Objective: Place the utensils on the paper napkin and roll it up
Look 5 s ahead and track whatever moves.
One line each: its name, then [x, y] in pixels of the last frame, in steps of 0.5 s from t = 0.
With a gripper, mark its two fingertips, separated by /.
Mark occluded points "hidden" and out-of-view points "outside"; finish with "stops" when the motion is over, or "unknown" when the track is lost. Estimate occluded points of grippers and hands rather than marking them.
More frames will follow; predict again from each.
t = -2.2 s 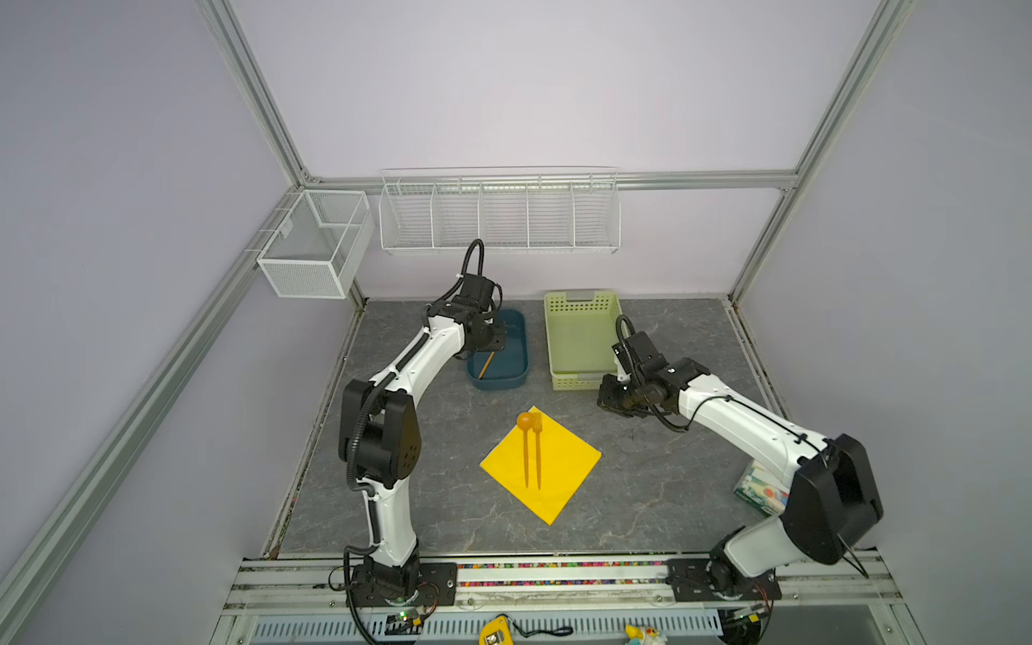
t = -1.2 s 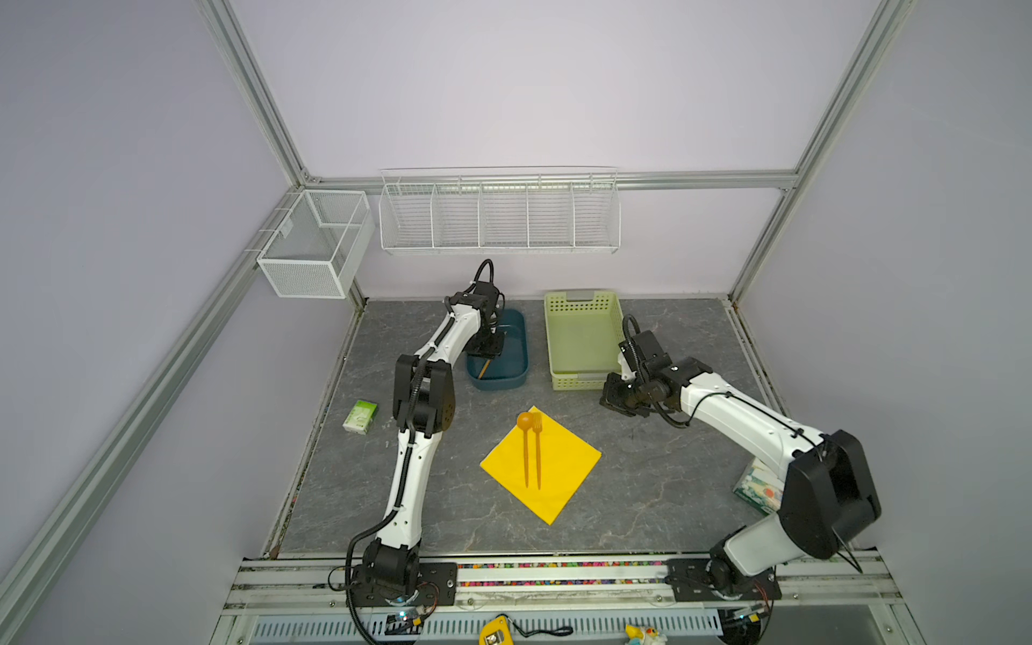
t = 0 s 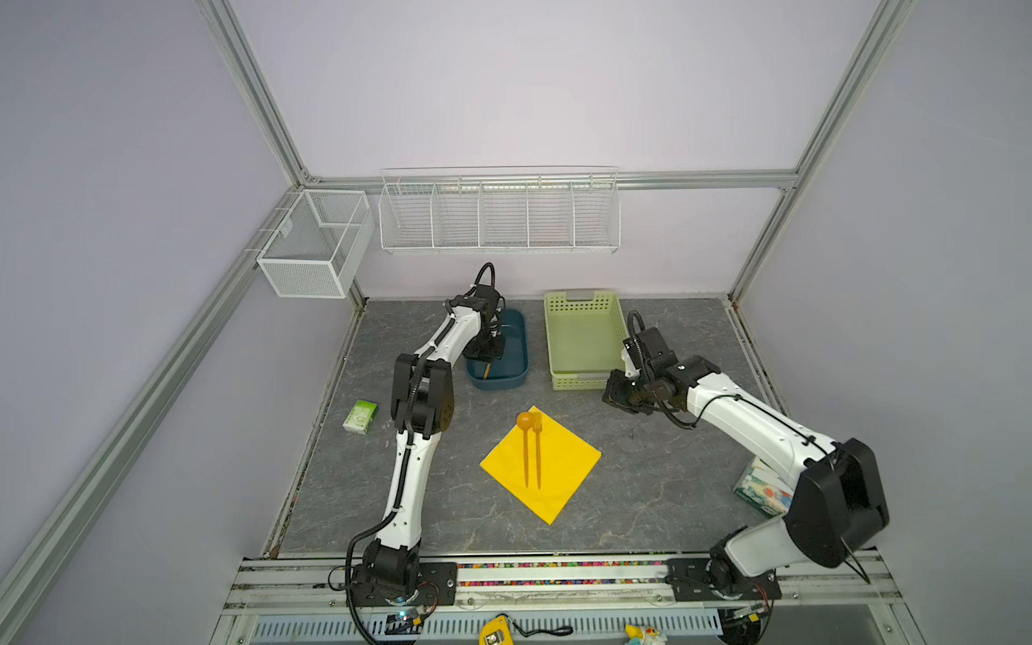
orange plastic knife: [490, 355] [493, 348] [497, 343] [524, 345] [531, 350] [531, 350] [529, 352] [554, 342] [579, 332] [597, 343] [605, 345]
left gripper: [487, 358]/[493, 358] [490, 350]/[497, 350] [492, 347]/[498, 347] [521, 348]/[526, 352] [527, 352]/[531, 356] [527, 353]/[531, 358] [524, 352]/[529, 361] [537, 347]/[539, 359] [550, 342]/[548, 356] [576, 352]/[582, 376] [600, 368]/[606, 390]
right gripper: [605, 397]/[613, 406] [611, 395]/[619, 405] [609, 393]/[618, 403] [579, 374]/[590, 385] [548, 342]/[558, 358] [531, 340]/[537, 352] [531, 342]/[534, 348] [552, 333]/[555, 339] [574, 324]/[576, 329] [590, 337]/[592, 342] [597, 340]/[598, 347]

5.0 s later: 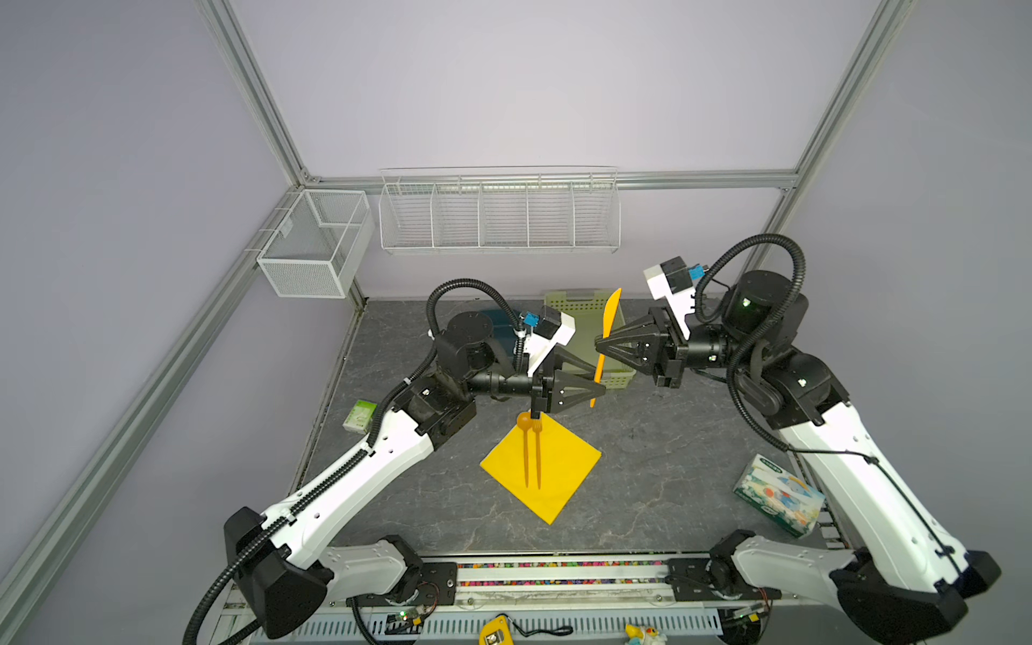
orange plastic knife: [605, 345] [608, 343] [606, 340] [574, 293] [570, 290] [567, 287] [563, 284] [563, 285] [564, 287] [569, 289] [568, 336]
left gripper: [600, 368]/[606, 390] [603, 384]/[608, 392] [603, 376]/[603, 382] [574, 331]/[576, 337] [570, 328]/[572, 334] [567, 325]/[568, 332] [563, 322]/[564, 329] [563, 323]/[564, 330] [563, 324]/[564, 331] [561, 327]/[569, 335] [506, 348]/[509, 361]
right gripper: [597, 340]/[598, 347] [598, 339]/[600, 345] [608, 327]/[603, 345] [590, 311]/[584, 321] [580, 306]/[575, 315] [570, 302]/[566, 309] [560, 297]/[558, 303] [560, 296]/[558, 303] [560, 295]/[558, 302] [563, 298]/[563, 303] [566, 339]/[567, 345]

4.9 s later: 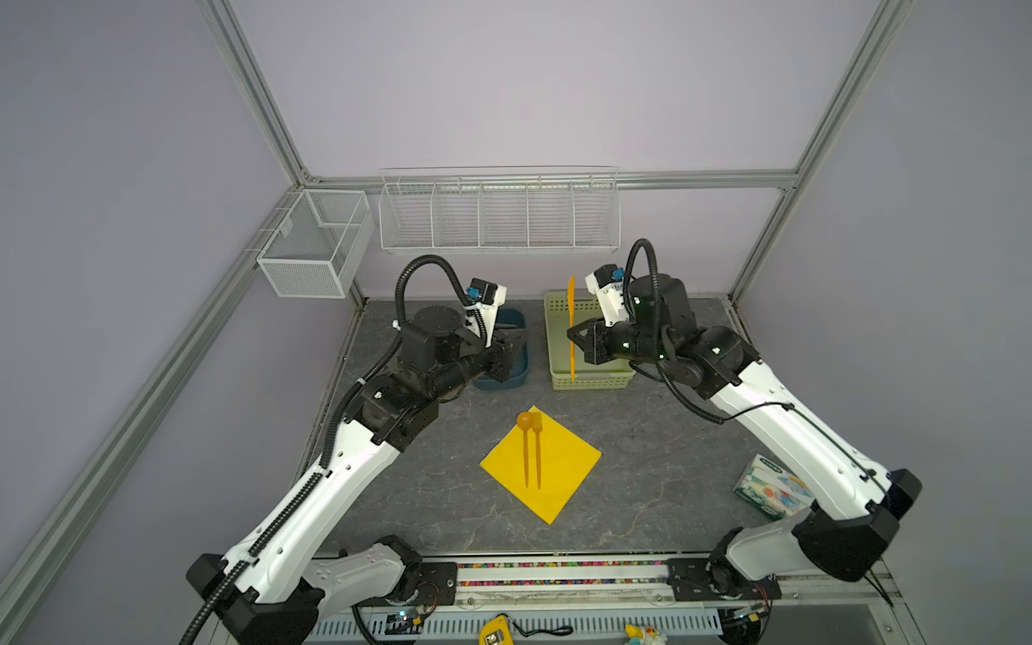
orange plastic knife: [571, 327] [551, 393] [550, 429] [551, 442] [551, 447] stops
left gripper: [510, 343]/[513, 356] [484, 375]/[483, 392] [476, 380]/[475, 398] stops
right gripper: [569, 331]/[569, 337] [548, 393]/[554, 397] [545, 425]/[553, 427] [546, 437]/[554, 439] stops

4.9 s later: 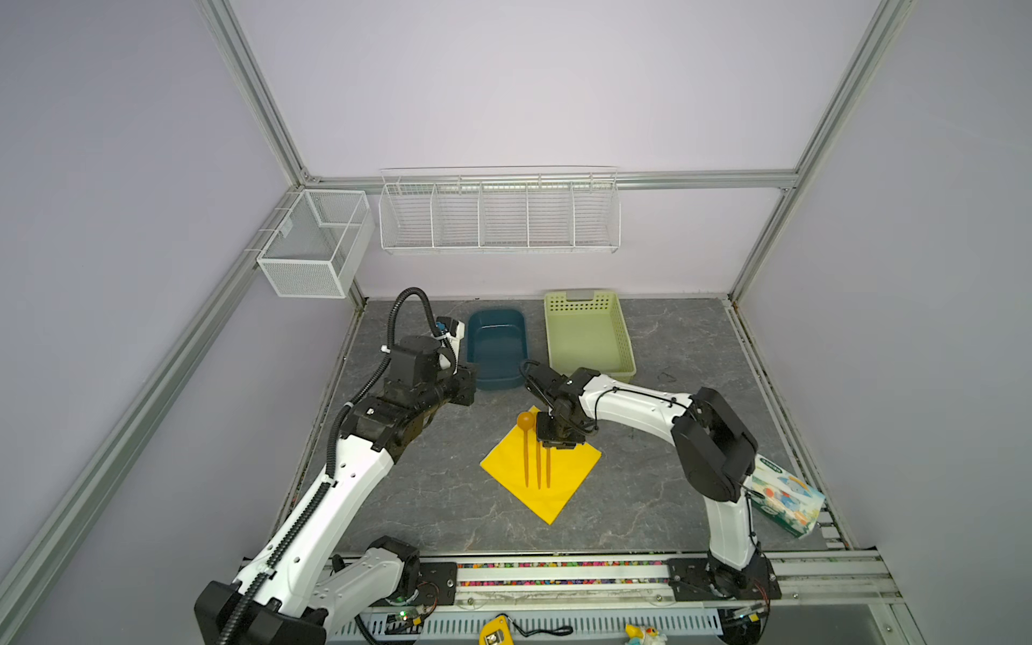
left gripper: [471, 381]/[469, 398] [474, 381]/[472, 399] [473, 387]/[471, 403] [507, 405]/[504, 418] [509, 419]/[506, 432] [508, 433]/[505, 445] [508, 442]/[505, 453] [509, 444]/[506, 453] [511, 447]/[508, 455] [516, 457]/[513, 464] [510, 468]/[507, 476]
right gripper: [543, 443]/[555, 443] [546, 448]/[558, 450] [552, 488]/[565, 491] [556, 525]/[569, 527] [555, 527]/[567, 528] [553, 526]/[566, 528] [552, 526]/[564, 527] [552, 527]/[560, 528] [552, 527]/[558, 529] [551, 524]/[557, 525] [549, 507]/[555, 508]

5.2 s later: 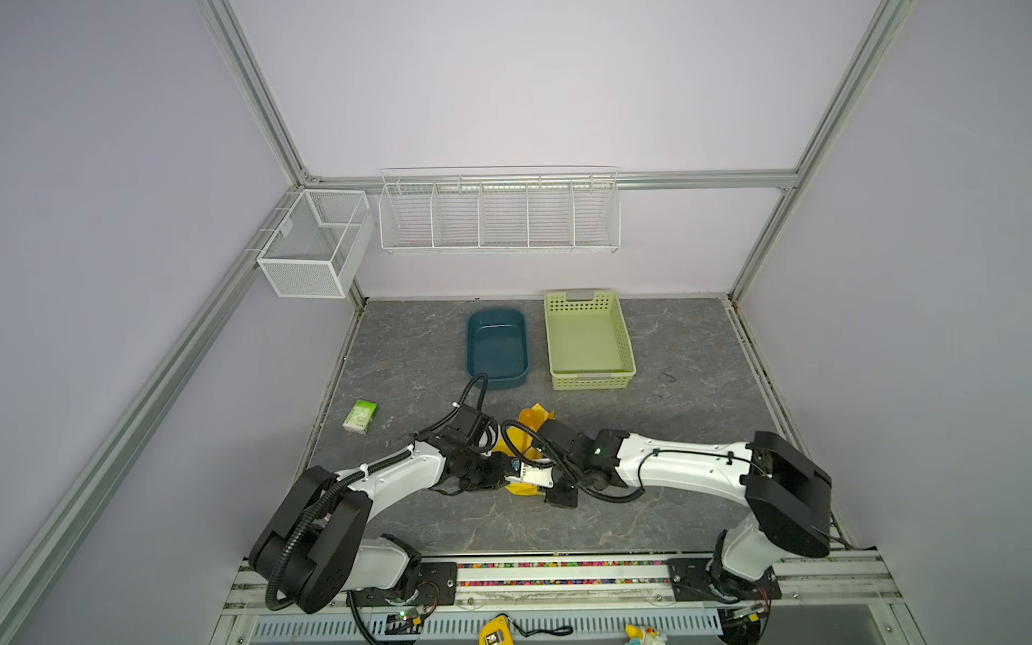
right gripper: [548, 500]/[555, 501] [545, 485]/[552, 487] [545, 477]/[552, 479] [540, 469]/[547, 471] [540, 467]/[547, 469] [540, 464]/[547, 465] [542, 461]/[548, 463] stops

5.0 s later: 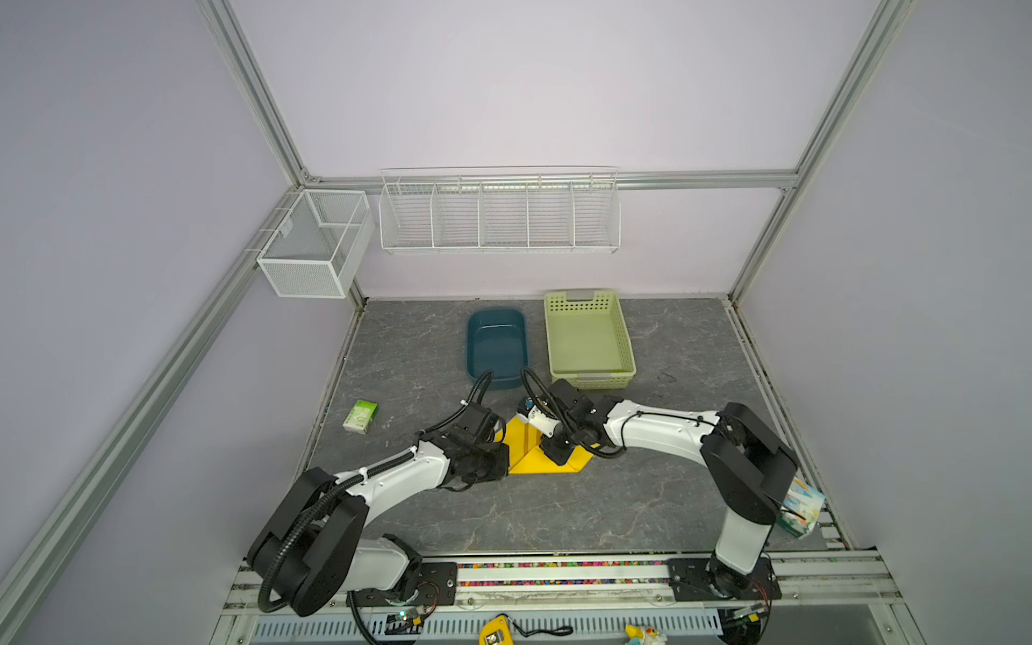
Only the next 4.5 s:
left gripper: [510, 463]/[506, 469] [523, 458]/[520, 465] [529, 461]/[525, 467] [527, 464]/[524, 471] [527, 464]/[524, 471] [527, 464]/[523, 471] [523, 464]/[520, 471] [521, 457]/[517, 465] [525, 442]/[521, 451] [529, 431]/[524, 440]

